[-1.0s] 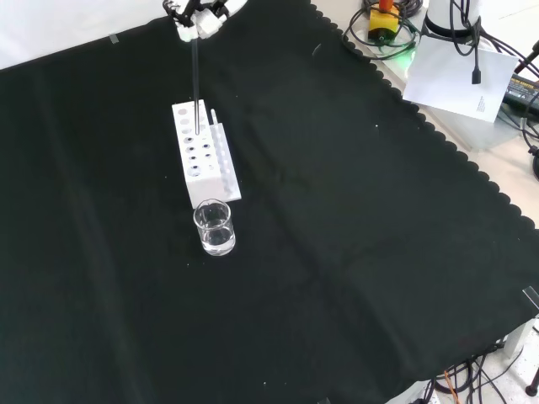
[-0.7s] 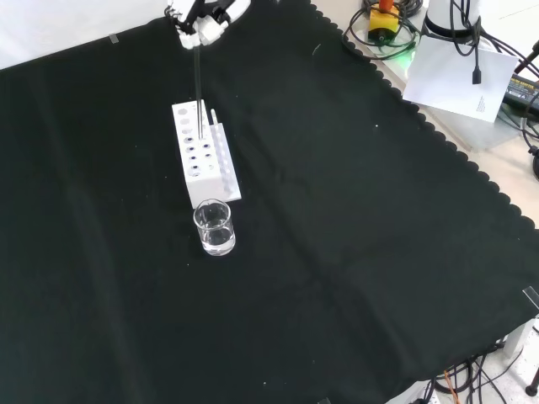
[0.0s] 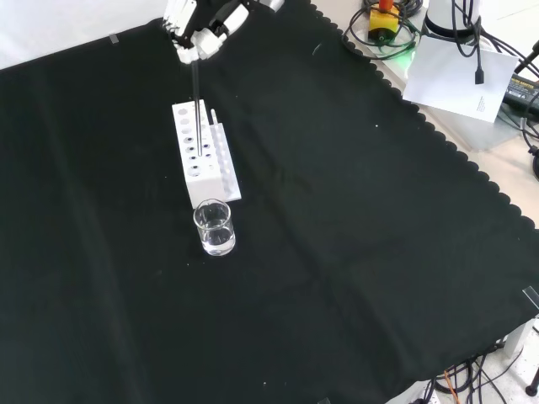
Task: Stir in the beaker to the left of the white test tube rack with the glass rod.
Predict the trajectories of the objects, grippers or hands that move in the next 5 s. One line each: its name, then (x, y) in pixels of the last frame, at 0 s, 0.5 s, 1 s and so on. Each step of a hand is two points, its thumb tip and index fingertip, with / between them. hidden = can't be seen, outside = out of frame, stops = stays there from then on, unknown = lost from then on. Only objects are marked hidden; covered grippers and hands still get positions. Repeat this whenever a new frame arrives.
glass rod: (197, 103) (201, 123) (202, 140) (206, 159) (210, 174) (215, 192) (211, 204) (204, 200) (204, 196) (206, 202) (209, 198)
white five-fingered robot hand: (202, 53)/(190, 57) (206, 73)/(195, 79) (208, 92)/(197, 97) (211, 112)/(200, 118) (213, 127)/(203, 135) (218, 148)/(208, 158) (214, 163)/(203, 173) (207, 159)/(197, 169) (208, 155)/(197, 165) (209, 161)/(199, 171) (212, 157)/(202, 167)

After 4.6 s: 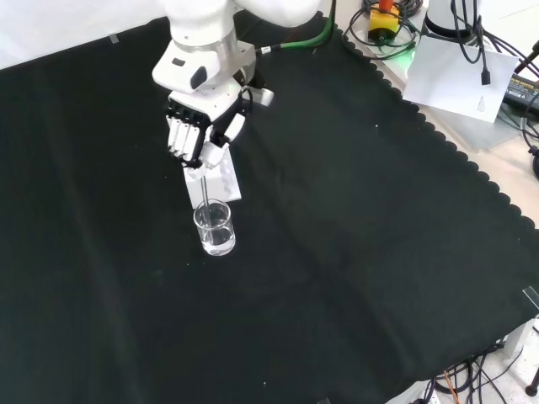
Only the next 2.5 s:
glass rod: (206, 204) (210, 197) (213, 195) (211, 203) (202, 191) (212, 186)
white five-fingered robot hand: (209, 162)/(199, 173) (213, 155)/(202, 166) (216, 153)/(206, 163) (213, 161)/(204, 172) (204, 149)/(194, 159) (216, 141)/(206, 151)

